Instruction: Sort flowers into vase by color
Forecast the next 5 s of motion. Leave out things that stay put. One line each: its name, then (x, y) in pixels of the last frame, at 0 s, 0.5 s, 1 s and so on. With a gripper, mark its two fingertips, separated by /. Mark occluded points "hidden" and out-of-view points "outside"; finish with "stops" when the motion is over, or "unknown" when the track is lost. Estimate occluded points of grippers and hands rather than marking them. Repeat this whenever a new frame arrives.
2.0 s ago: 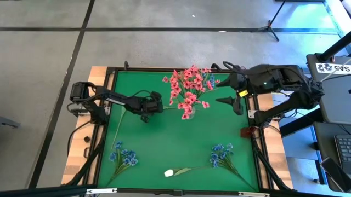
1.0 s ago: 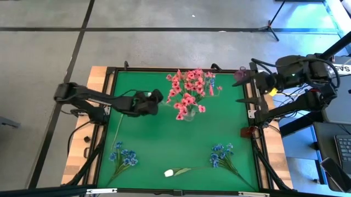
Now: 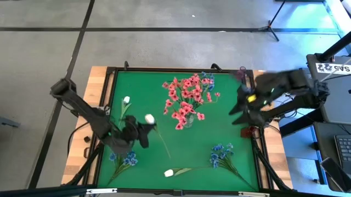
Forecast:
white tulip: (157, 132) (179, 141) (183, 152) (183, 153) (184, 155) (184, 154) (184, 151) (184, 149) (194, 148) (216, 107) (241, 56)
robot's left gripper: (156, 124)/(156, 124) (171, 128)/(171, 128) (176, 136)/(178, 137) (173, 144)/(176, 147) (176, 142)/(179, 146) (168, 145)/(171, 149) (160, 139)/(163, 143) (159, 137)/(162, 142) (158, 137)/(161, 142) (161, 127)/(164, 131) (163, 114)/(167, 117)
robot's right gripper: (233, 126)/(230, 117) (223, 149)/(222, 139) (206, 153)/(208, 143) (188, 155)/(192, 145) (179, 156)/(183, 148) (177, 151)/(180, 146) (174, 149)/(177, 143) (174, 143)/(175, 142) (179, 156)/(179, 155) (225, 99)/(225, 99) (238, 41)/(238, 41)

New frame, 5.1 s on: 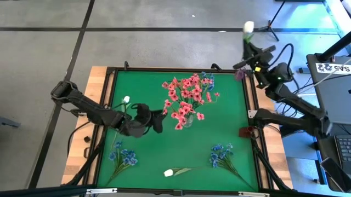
white tulip: (246, 45) (248, 43) (246, 42) (245, 44) (244, 47) (243, 52) stops
robot's left gripper: (164, 111)/(167, 113) (164, 92)/(169, 94) (155, 79)/(160, 82) (151, 78)/(157, 80) (142, 70)/(148, 72) (139, 68)/(145, 70) (141, 69)/(147, 72) (147, 74)/(152, 78) (149, 82)/(154, 87) (147, 77)/(151, 80) (129, 83)/(134, 83)
robot's right gripper: (244, 39)/(244, 39) (248, 35)/(248, 35) (247, 33)/(247, 33) (246, 33)/(247, 33) (245, 38)/(245, 38) (241, 43)/(245, 42) (239, 48)/(248, 45) (232, 50)/(240, 46) (233, 56)/(240, 49) (235, 60)/(241, 52) (234, 60)/(240, 52)

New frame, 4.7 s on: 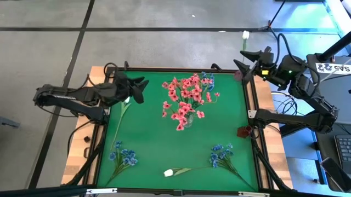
white tulip: (121, 118) (121, 118) (121, 118) (121, 118) (121, 118) (129, 115) (138, 111) (147, 106) (182, 102) (198, 101) (198, 102)
robot's left gripper: (145, 77)/(149, 80) (129, 85)/(134, 85) (127, 98)/(133, 98) (122, 104)/(128, 104) (124, 106)/(127, 106) (131, 91)/(131, 91) (140, 62)/(141, 62) (145, 95)/(145, 96) (182, 97)/(182, 98) (199, 93)/(199, 94) (199, 95)/(199, 96)
robot's right gripper: (234, 60)/(240, 52) (233, 59)/(239, 51) (227, 58)/(233, 51) (225, 62)/(231, 55) (226, 64)/(232, 58) (235, 63)/(240, 55) (231, 64)/(234, 55) (231, 70)/(231, 61) (227, 88)/(222, 78) (212, 106)/(206, 98) (198, 102)/(195, 95)

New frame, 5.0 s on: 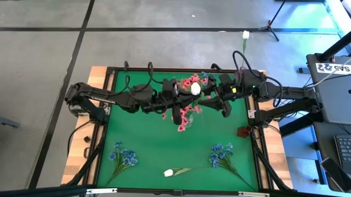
white tulip: (198, 102) (198, 101) (208, 93) (239, 71) (255, 58) (257, 51) (257, 51) (254, 54) (251, 57) (249, 62) (248, 64)
robot's left gripper: (199, 95)/(199, 96) (199, 93)/(200, 94) (194, 95)/(195, 99) (173, 86)/(173, 91) (160, 88)/(160, 94) (160, 87)/(161, 92) (161, 64)/(164, 68) (167, 59)/(170, 62) (169, 63)/(172, 66) (168, 64)/(171, 68) (154, 80)/(157, 84)
robot's right gripper: (198, 102)/(195, 95) (194, 101)/(193, 99) (199, 96)/(199, 96) (234, 73)/(234, 73) (256, 51)/(256, 51) (254, 45)/(255, 45) (260, 39)/(261, 39) (257, 43)/(257, 43) (253, 50)/(253, 50) (250, 52)/(254, 53) (246, 49)/(256, 50)

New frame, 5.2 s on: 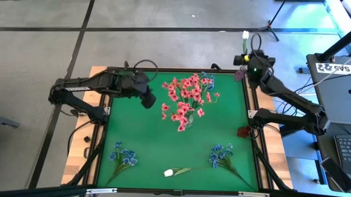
robot's left gripper: (149, 87)/(152, 90) (137, 103)/(140, 105) (137, 148)/(140, 152) (155, 167)/(156, 172) (162, 163)/(163, 170) stops
robot's right gripper: (247, 49)/(259, 50) (253, 50)/(264, 51) (257, 47)/(268, 48) (253, 56)/(263, 54) (242, 80)/(245, 73) (237, 95)/(236, 88) (218, 121)/(215, 112) (212, 160)/(209, 148) (193, 181)/(191, 169) (182, 177)/(181, 166) (181, 172)/(180, 167)

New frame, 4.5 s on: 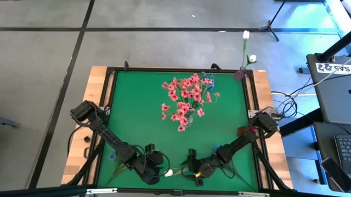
white tulip: (185, 171) (186, 165) (186, 160) (191, 147) (190, 133) (184, 127) (186, 133) (187, 138) (188, 138) (195, 129) (233, 87)
robot's left gripper: (162, 161)/(163, 168) (162, 161)/(163, 168) (163, 158)/(165, 166) (167, 135)/(167, 145) (185, 133)/(184, 145) (184, 124)/(184, 131) (187, 127)/(187, 127) (192, 138)/(192, 138) (191, 138)/(192, 140) (180, 146)/(180, 154) (167, 162)/(165, 172)
robot's right gripper: (182, 177)/(181, 166) (181, 172)/(180, 167) (179, 175)/(179, 175) (186, 151)/(186, 151) (185, 133)/(185, 132) (183, 128)/(183, 127) (184, 140)/(183, 132) (186, 145)/(185, 136) (186, 143)/(185, 142) (188, 134)/(188, 134) (226, 88)/(226, 88)

